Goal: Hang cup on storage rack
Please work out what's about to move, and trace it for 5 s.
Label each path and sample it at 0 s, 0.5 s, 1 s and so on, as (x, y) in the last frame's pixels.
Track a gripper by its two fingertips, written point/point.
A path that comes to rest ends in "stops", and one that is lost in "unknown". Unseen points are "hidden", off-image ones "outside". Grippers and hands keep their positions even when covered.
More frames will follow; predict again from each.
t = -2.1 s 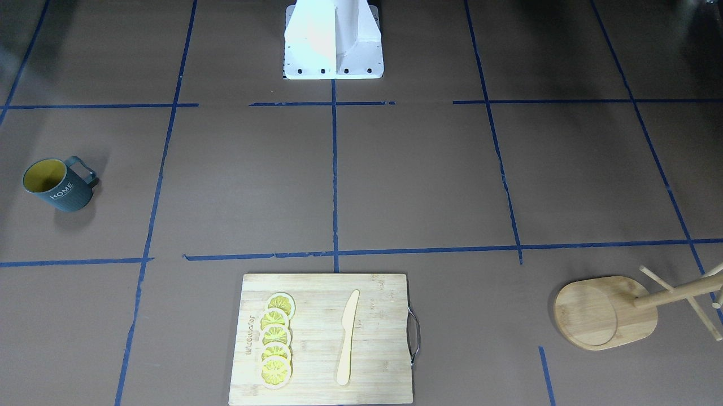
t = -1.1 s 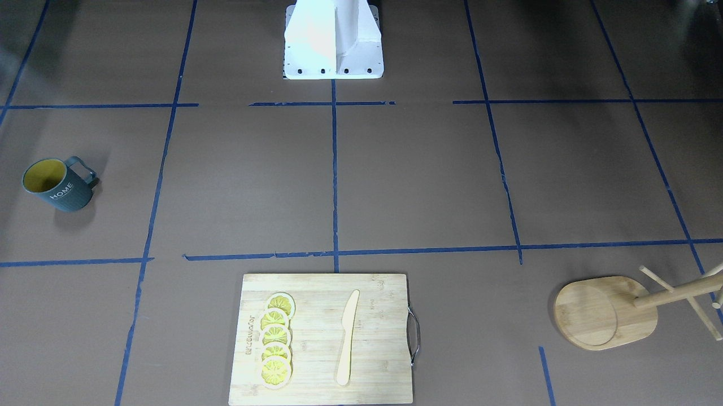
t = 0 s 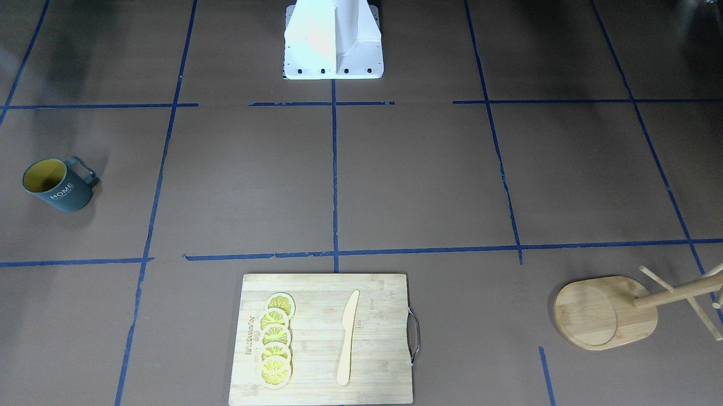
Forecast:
blue mug with yellow interior: (60, 185) (60, 185) (60, 185) (60, 185) (60, 185) (58, 182) (54, 176) (55, 169) (111, 164) (238, 166) (304, 178)
robot's right gripper: outside (17, 157)/outside (33, 166)/outside (39, 176)/outside (52, 177)/(11, 174) (61, 179)/(29, 177) (45, 178)/(42, 178) (32, 166)/(30, 166) (79, 159)/(77, 158) (221, 155)/(219, 154) (304, 167)/(303, 166)

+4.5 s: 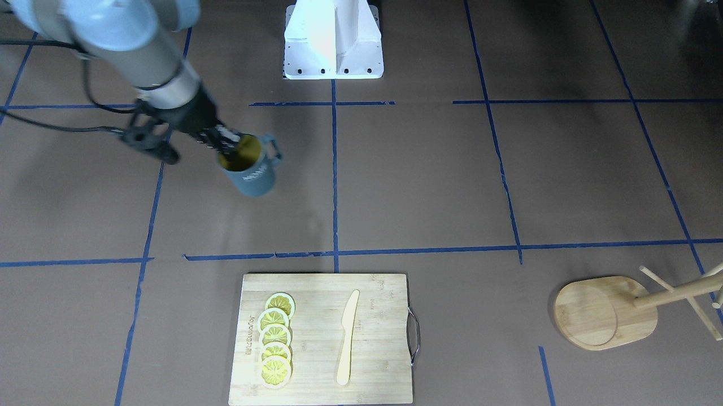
blue mug with yellow interior: (250, 166) (310, 180) (352, 190) stops
robot's left gripper: outside outside outside outside outside (679, 149)/(639, 126) (571, 167)/(539, 134) (480, 180)/(458, 142) (409, 187)/(389, 154) (392, 191)/(373, 158) (386, 200)/(369, 168)
robot's right gripper: (232, 156)/(230, 155) (310, 168)/(309, 168) (338, 174)/(335, 173) (341, 179)/(325, 168) (320, 178)/(290, 155) (226, 177)/(193, 157) (100, 195)/(59, 183) outside outside stops

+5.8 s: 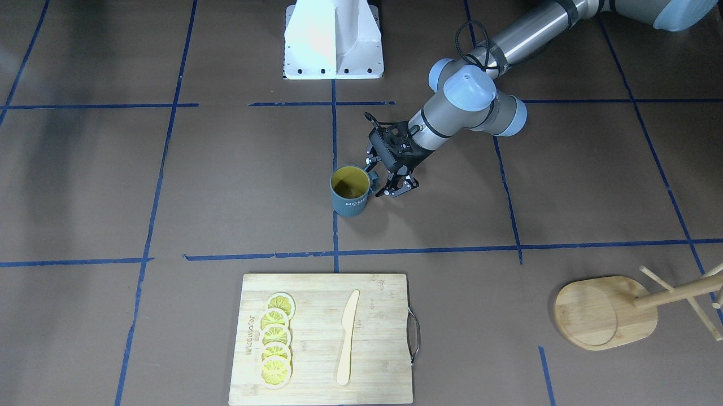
blue mug with yellow interior: (352, 191) (358, 195) (363, 200) (408, 219) (467, 244) (532, 269) (604, 295) (666, 317) (680, 318) (695, 318) (708, 318)
robot's left gripper: (378, 195)/(365, 171) (366, 184)/(361, 176) (370, 185)/(364, 178) (400, 193)/(392, 186) (451, 213)/(446, 211) (488, 237)/(488, 238) (546, 272)/(555, 275) (642, 296)/(658, 298) (688, 319)/(708, 322) (695, 319)/(714, 321) (700, 297)/(719, 298)

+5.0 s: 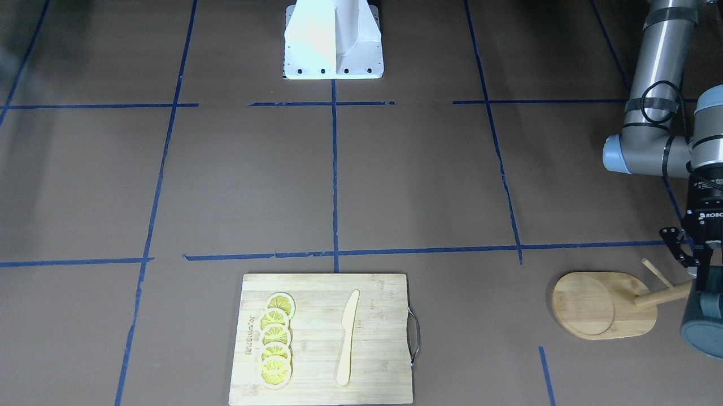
blue mug with yellow interior: (708, 319) (705, 306) (701, 293) (697, 289) (692, 287) stops
robot's left gripper: (700, 297)/(719, 299) (700, 290)/(718, 292) (698, 271)/(716, 272) (677, 262)/(693, 264) (672, 264)/(688, 265) (669, 264)/(685, 265) (676, 265)/(691, 267) (685, 268)/(702, 270) (681, 261)/outside (709, 248)/outside outside

